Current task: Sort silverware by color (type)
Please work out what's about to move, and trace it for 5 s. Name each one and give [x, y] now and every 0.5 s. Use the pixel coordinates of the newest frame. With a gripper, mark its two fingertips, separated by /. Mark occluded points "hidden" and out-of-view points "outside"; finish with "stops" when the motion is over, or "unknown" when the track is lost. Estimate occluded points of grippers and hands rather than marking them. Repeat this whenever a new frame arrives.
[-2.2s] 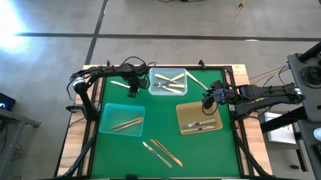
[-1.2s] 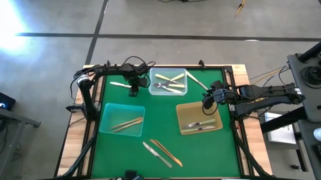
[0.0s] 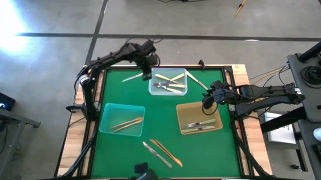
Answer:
cream-handled knife: [137, 76] [157, 73] [166, 82] [170, 89] [169, 87] stops
robot's left gripper: [151, 71]/[151, 72] [172, 65]/[172, 67] [176, 76]/[176, 78] [175, 76]/[175, 79] [165, 99]/[164, 101] [167, 122]/[167, 125] [168, 145]/[168, 149] [163, 159]/[162, 163] [167, 165]/[165, 169] [171, 168]/[169, 171] [172, 166]/[170, 169]

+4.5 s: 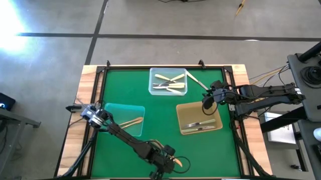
robot's left gripper: [171, 168]/[169, 171] [172, 166]/[170, 169] [171, 165]/[170, 167] [171, 166]/[170, 167] [170, 164]/[170, 165] [171, 160]/[169, 163] [170, 164]/[170, 166] [166, 172]/[165, 173] [169, 168]/[168, 169] [170, 169]/[170, 170] [171, 168]/[171, 169]

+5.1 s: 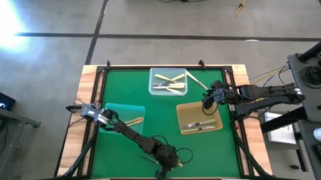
green-handled knife: [156, 162] [169, 147] [180, 138] [192, 129] [199, 120] [198, 116] stops
wooden knife: [166, 153] [166, 143] stops
wooden knife: [169, 154] hidden hidden hidden [172, 136] stops
robot's left gripper: [172, 168]/[172, 168] [186, 146]/[186, 146] [196, 137]/[196, 137] [213, 118]/[213, 118] [219, 111]/[219, 112] [212, 111]/[212, 111] [209, 115]/[209, 120] [178, 116]/[179, 121] [171, 111]/[174, 116] [163, 109]/[165, 114] [158, 104]/[160, 110]
robot's right gripper: [202, 94]/[206, 91] [202, 94]/[206, 91] [201, 94]/[204, 91] [205, 99]/[208, 96] [211, 85]/[215, 83] [211, 85]/[214, 83] [209, 90]/[213, 88] [212, 104]/[216, 102] [215, 112]/[218, 109] stops

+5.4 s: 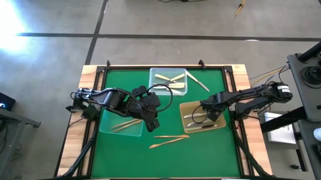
cream-handled knife: [198, 82] [198, 82] [198, 82] [198, 82] [198, 82] [198, 82] [195, 79] [188, 72] [181, 64] [176, 67] [172, 76]
robot's left gripper: [158, 104]/[160, 110] [158, 105]/[160, 110] [157, 104]/[159, 110] [147, 107]/[149, 112] [144, 97]/[146, 102] [144, 88]/[146, 93] [144, 85]/[146, 90] [144, 85]/[146, 90] [143, 85]/[146, 90] [143, 85]/[146, 90] [143, 89]/[145, 94]
robot's right gripper: [217, 111]/[220, 108] [219, 108]/[222, 104] [208, 85]/[212, 82] [200, 80]/[204, 78] [193, 78]/[196, 75] [192, 78]/[194, 76] [192, 79]/[194, 78] [200, 76]/[200, 76] [188, 64]/[188, 63] [168, 71]/[168, 70] [171, 75]/[173, 72]

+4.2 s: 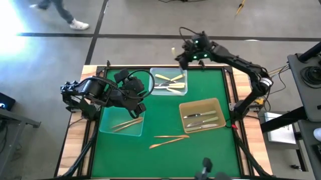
cream-handled knife: [178, 62] [174, 70] [170, 79] [167, 86] stops
robot's left gripper: [144, 85]/[146, 90] [143, 87]/[146, 92] [143, 95]/[145, 100] [142, 110]/[142, 115] [154, 124]/[153, 130] [174, 136]/[174, 141] [174, 140]/[175, 144] [173, 140]/[173, 144] [171, 142]/[171, 146] [171, 140]/[171, 142] [172, 143]/[172, 143]
robot's right gripper: [177, 58]/[178, 58] [169, 73]/[169, 72] [174, 83]/[176, 80] [187, 109]/[188, 105] [195, 120]/[196, 115] [206, 132]/[206, 127] [210, 133]/[210, 129] [209, 132]/[209, 127] stops

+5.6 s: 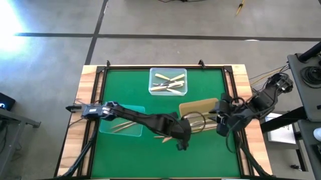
wooden knife: [177, 134] [172, 109] [159, 103] [143, 102] [130, 112] [127, 119] [127, 124] stops
robot's left gripper: [185, 132]/[185, 132] [179, 107]/[180, 107] [155, 95]/[155, 95] [145, 97]/[146, 97] [131, 110]/[131, 110] [124, 118]/[124, 119] [125, 121]/[126, 123] [128, 119]/[128, 122] [129, 120]/[129, 122] [132, 120]/[132, 123] [137, 123]/[137, 126]
robot's right gripper: [209, 118]/[209, 114] [200, 117]/[201, 113] [188, 110]/[189, 106] [178, 101]/[179, 98] [171, 102]/[173, 100] [169, 109]/[171, 106] [171, 121]/[172, 118] [170, 132]/[172, 126] [168, 138]/[167, 132] [169, 142]/[168, 137] [165, 139]/[165, 135]

